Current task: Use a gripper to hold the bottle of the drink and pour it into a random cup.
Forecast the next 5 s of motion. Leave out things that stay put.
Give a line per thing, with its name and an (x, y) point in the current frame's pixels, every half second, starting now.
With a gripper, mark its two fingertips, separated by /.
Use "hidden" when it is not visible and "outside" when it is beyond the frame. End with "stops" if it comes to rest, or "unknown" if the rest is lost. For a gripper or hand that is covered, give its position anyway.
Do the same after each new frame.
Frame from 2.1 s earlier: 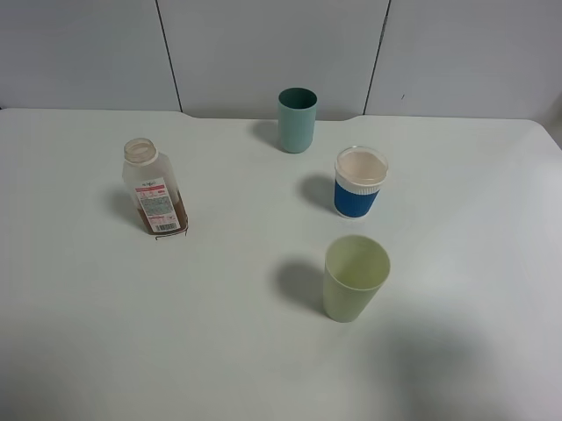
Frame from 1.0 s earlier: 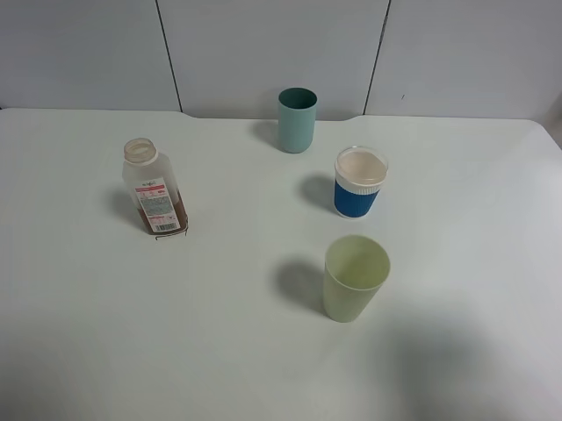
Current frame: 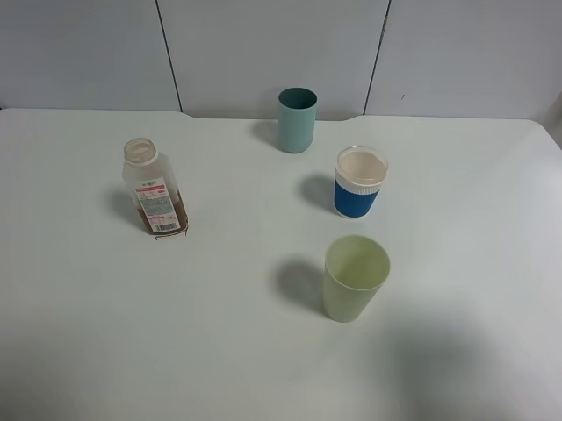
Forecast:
robot gripper: outside outside outside outside outside outside outside (37, 249)/(11, 202) (62, 243)/(33, 196) (91, 237)/(59, 190) (118, 230)/(83, 184)

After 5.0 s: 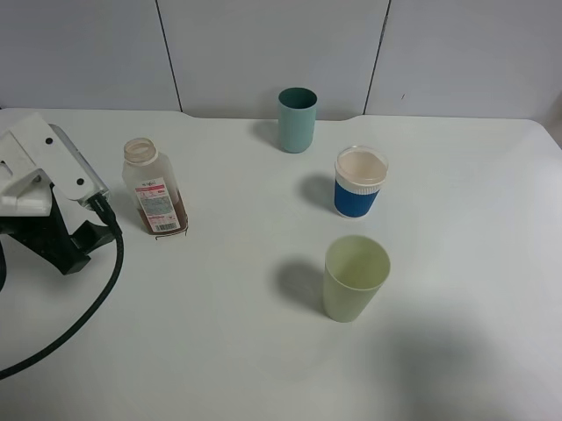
robot gripper: (117, 231)/(83, 184) (126, 228)/(93, 182) (136, 227)/(104, 181) (149, 233)/(118, 184) (161, 229)/(132, 182) (169, 222)/(142, 177) (176, 219)/(151, 175) (177, 216)/(154, 175) (175, 212)/(156, 179) (171, 204)/(154, 176) (168, 199)/(152, 173)

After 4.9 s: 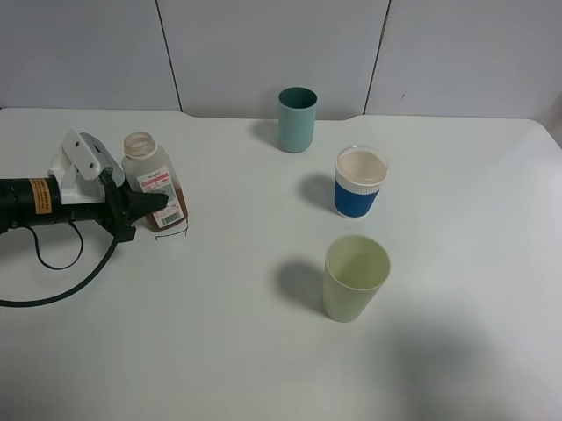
clear plastic bottle of brown drink: (155, 184) (149, 179) (150, 153) (154, 155) (157, 156) (170, 151) (179, 129) (182, 114) (187, 100) (198, 90) (211, 87)
robot gripper: (169, 200)/(153, 174) (164, 193)/(147, 169) (164, 168)/(145, 146) (169, 166)/(146, 147) (174, 164)/(146, 148) (187, 157)/(156, 144) (195, 130)/(164, 119) (199, 113)/(167, 103) (205, 97)/(172, 88) (216, 87)/(183, 78) (229, 86)/(198, 74)

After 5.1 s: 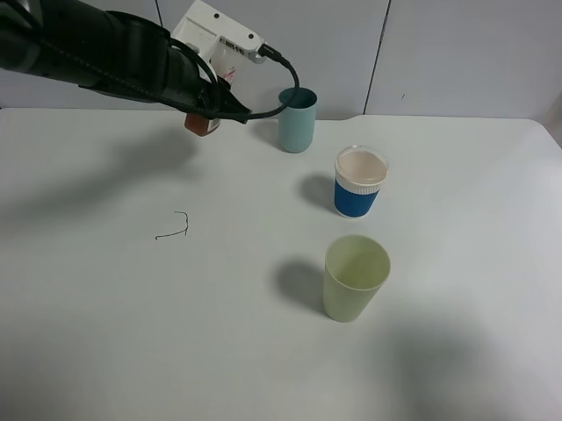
clear plastic bottle of brown drink: (214, 86) (220, 82) (230, 76) (241, 71) (253, 74) (256, 74) (256, 74) (256, 74) (256, 74) (255, 71) (254, 67)
robot gripper: (232, 86)/(201, 73) (237, 84)/(208, 68) (245, 81)/(219, 61) (255, 78)/(233, 55) (265, 84)/(246, 58) (266, 86)/(249, 58) (265, 86)/(251, 58) (263, 87)/(251, 58) (261, 88)/(252, 58) (259, 85)/(252, 55) (257, 82)/(251, 51)

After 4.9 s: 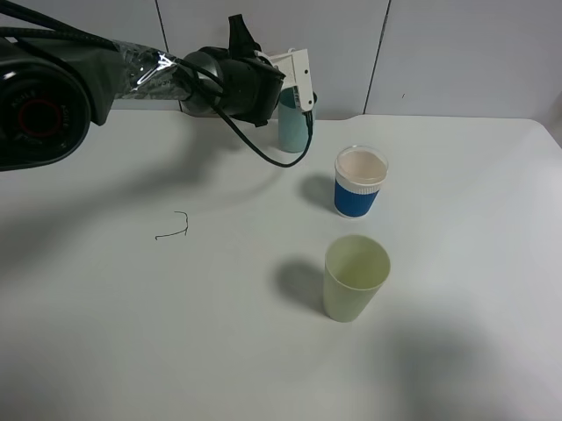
clear plastic bottle of brown drink: (254, 68) (253, 65) (253, 63) (252, 60) (252, 59) (251, 56) (249, 52) (247, 50) (246, 49) (245, 46) (245, 45)
robot gripper: (257, 82)/(251, 52) (256, 80)/(251, 49) (255, 78)/(251, 47) (254, 76)/(251, 44) (253, 75)/(251, 43) (252, 72)/(251, 41) (249, 69)/(249, 37) (246, 67)/(249, 35) (245, 66)/(248, 34) (243, 62)/(247, 31) (243, 61)/(247, 30)

